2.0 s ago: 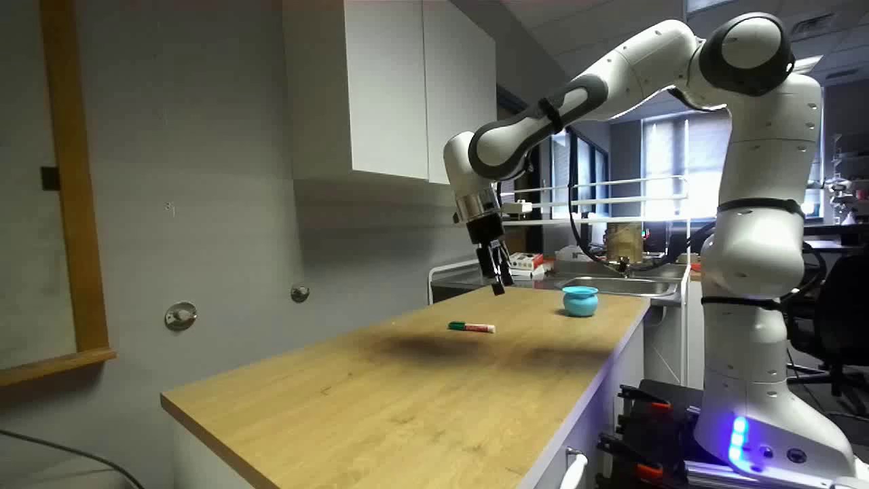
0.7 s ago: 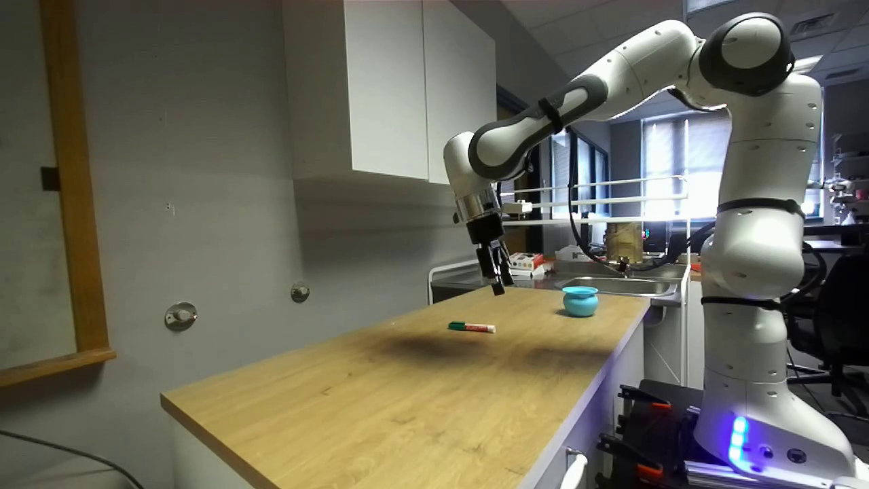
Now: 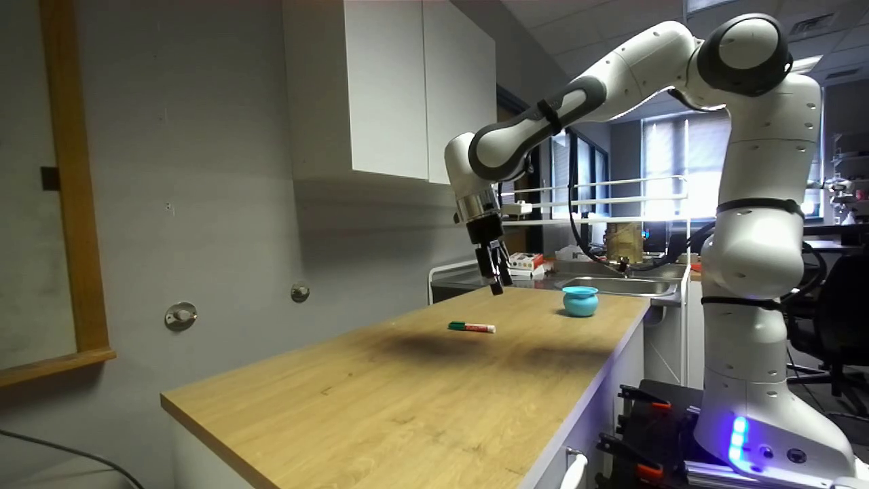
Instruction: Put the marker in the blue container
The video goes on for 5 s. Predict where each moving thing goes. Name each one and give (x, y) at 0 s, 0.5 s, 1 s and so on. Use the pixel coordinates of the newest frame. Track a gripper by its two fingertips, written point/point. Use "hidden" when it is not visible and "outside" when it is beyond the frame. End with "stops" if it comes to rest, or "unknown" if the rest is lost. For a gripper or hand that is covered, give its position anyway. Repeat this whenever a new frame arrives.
green-capped marker: (471, 327) (471, 327) (471, 327) (471, 327) (471, 327) (471, 327) (471, 323) (470, 312) (468, 302) (488, 285) (508, 269)
gripper: (507, 283)/(497, 292) (498, 282)/(487, 289) (488, 286)/(479, 294) (479, 304)/(472, 312) (470, 318)/(464, 327) (475, 325)/(471, 333) (474, 328)/(472, 330) (476, 326)/(475, 327) (471, 311)/(470, 312) (479, 282)/(477, 283) (494, 264)/(493, 265)

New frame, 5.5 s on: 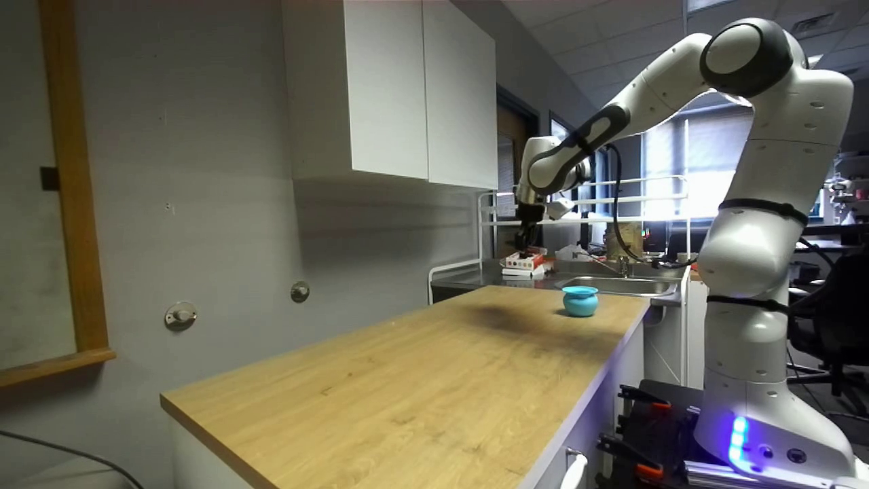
green-capped marker: (527, 254) (539, 251) (548, 251) (549, 261) (548, 269) (550, 275) (558, 280) stops
gripper: (524, 257)/(522, 258) (544, 253)/(543, 254) (552, 256)/(550, 257) (551, 269)/(549, 270) (548, 278)/(546, 279) (547, 281)/(545, 282) (557, 287)/(555, 288) (561, 284)/(559, 285) stops

